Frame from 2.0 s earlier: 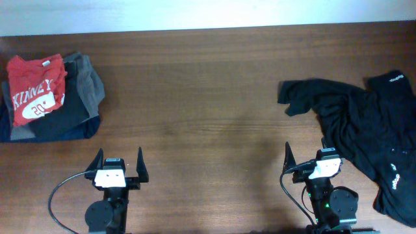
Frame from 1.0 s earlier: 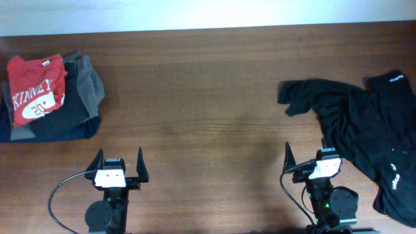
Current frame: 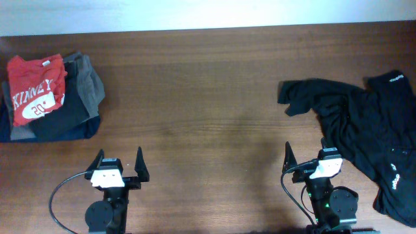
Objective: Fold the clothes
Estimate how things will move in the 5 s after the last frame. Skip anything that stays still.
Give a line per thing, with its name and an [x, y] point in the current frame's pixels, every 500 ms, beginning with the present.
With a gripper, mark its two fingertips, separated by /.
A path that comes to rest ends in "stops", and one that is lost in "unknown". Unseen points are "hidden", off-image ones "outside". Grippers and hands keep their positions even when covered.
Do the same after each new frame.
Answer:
black T-shirt with white logo: [372, 129] [372, 129] [372, 129] [372, 129] [356, 125] [316, 116] [276, 108] [260, 104] [260, 103] [249, 97] [210, 85]
robot's left gripper: [104, 150]/[138, 148] [105, 144]/[140, 143] [106, 125]/[141, 122] [109, 124]/[143, 121] [110, 124]/[144, 121] [109, 112]/[140, 110] [118, 112]/[151, 112] [158, 122]/[186, 124] [180, 125]/[193, 124] [123, 35]/[123, 35] [141, 100]/[170, 92]
robot's right gripper: [288, 143]/[322, 139] [294, 137]/[329, 134] [290, 103]/[325, 103] [280, 98]/[309, 101] [288, 99]/[291, 100] [224, 23]/[241, 20] [317, 72]/[353, 80] [329, 86]/[367, 96] [329, 86]/[367, 95] [334, 87]/[372, 97] [334, 87]/[372, 97]

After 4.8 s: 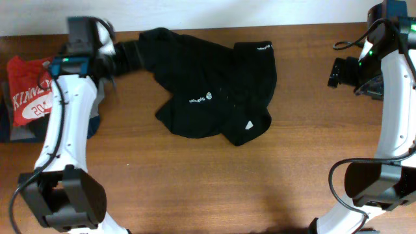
black T-shirt with white logo: [211, 85] [208, 84] [198, 92] [186, 94] [175, 97] [168, 98] [169, 107] [156, 168] [154, 163] [157, 156] [173, 147]
robot's left gripper: [117, 76]/[146, 65] [169, 131]/[196, 126] [158, 146]/[158, 146] [107, 123]/[134, 109] [216, 107]/[236, 119] [231, 125]/[231, 125] [196, 124]/[196, 124] [109, 111]/[109, 111] [106, 86]/[106, 86] [105, 87]/[105, 87] [114, 89]/[114, 89]
robot's right gripper: [334, 87]/[372, 97] [333, 86]/[371, 97] [333, 86]/[371, 97] [331, 86]/[369, 96] [355, 89]/[393, 105] [354, 89]/[391, 104] [351, 87]/[387, 101] [265, 104]/[293, 96] [218, 149]/[240, 135] [210, 156]/[218, 151] [265, 85]/[282, 84]

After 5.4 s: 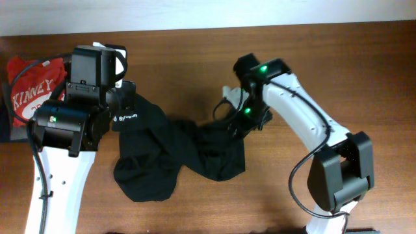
black T-shirt with white logo: [173, 147] [171, 148] [184, 124] [206, 99] [224, 89] [220, 106] [215, 117] [211, 125] [211, 124] stops
robot's left gripper: [116, 89]/[116, 89] [116, 89]/[116, 89] [116, 84]/[116, 84] [118, 41]/[118, 41] [114, 52]/[114, 52] [126, 77]/[126, 77] [151, 83]/[151, 83] [151, 85]/[151, 85] [150, 86]/[150, 86] [140, 78]/[140, 78] [142, 78]/[142, 78]
robot's right gripper: [232, 138]/[250, 127] [202, 163]/[213, 153] [240, 137]/[240, 137] [338, 56]/[339, 56] [328, 74]/[328, 74] [314, 93]/[315, 93] [299, 118]/[316, 119] [284, 134]/[299, 134] [292, 131]/[292, 131] [306, 114]/[317, 117] [288, 111]/[301, 107]

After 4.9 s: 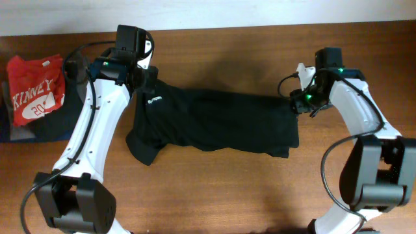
black T-shirt with white logo: [211, 121] [211, 121] [211, 121] [211, 98] [205, 103] [212, 70] [220, 55] [221, 94] [226, 107] [225, 107] [225, 101]
robot's left gripper: [141, 78]/[141, 78] [142, 78]/[142, 78] [142, 78]/[142, 78] [125, 59]/[125, 59] [66, 57]/[66, 57] [90, 30]/[90, 30] [108, 23]/[108, 23] [163, 129]/[163, 129] [161, 149]/[161, 149] [156, 118]/[156, 118] [156, 107]/[156, 107]
robot's right gripper: [291, 107]/[306, 105] [280, 118]/[292, 114] [286, 115]/[286, 115] [313, 76]/[313, 76] [352, 79]/[352, 79] [340, 50]/[340, 50] [351, 42]/[352, 42] [314, 138]/[314, 138] [319, 152]/[320, 152] [317, 133]/[317, 133] [305, 105]/[305, 105]

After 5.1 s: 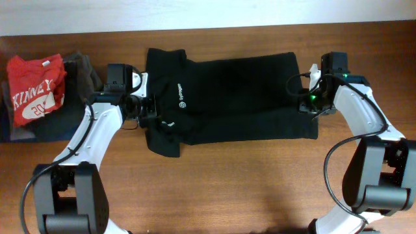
robot's left gripper: [148, 109]/[165, 106] [142, 119]/[166, 115] [146, 130]/[169, 127] [147, 143]/[171, 142] [151, 137]/[178, 143] [153, 144]/[180, 150] [148, 139]/[153, 140] [99, 127]/[109, 130] [144, 116]/[162, 122] [165, 127]/[180, 133] [165, 129]/[175, 133]
robot's right gripper: [298, 106]/[310, 108] [297, 113]/[310, 114] [296, 121]/[308, 122] [296, 120]/[308, 121] [282, 114]/[292, 115] [268, 120]/[276, 120] stops

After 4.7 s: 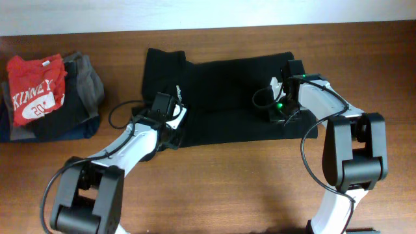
black T-shirt with white logo: [221, 101] [221, 101] [221, 101] [221, 101] [221, 101] [221, 101] [218, 109] [215, 117] [213, 122] stops
robot's left gripper: [165, 132]/[178, 138] [164, 121]/[174, 125] [169, 123]/[169, 123] [152, 87]/[171, 92] [146, 127]/[163, 132] [148, 140]/[161, 143] [141, 153]/[141, 153] [136, 154]/[143, 154] [119, 85]/[153, 88] [140, 66]/[165, 68] [146, 73]/[157, 74]
robot's right gripper: [268, 120]/[276, 120] [268, 120]/[276, 120] [268, 121]/[276, 120] [269, 121]/[276, 121] [293, 111]/[302, 112] [299, 130]/[313, 133] [307, 148]/[307, 148] [312, 155]/[313, 155] [307, 112]/[339, 121] [302, 112]/[333, 121] [303, 109]/[331, 117]

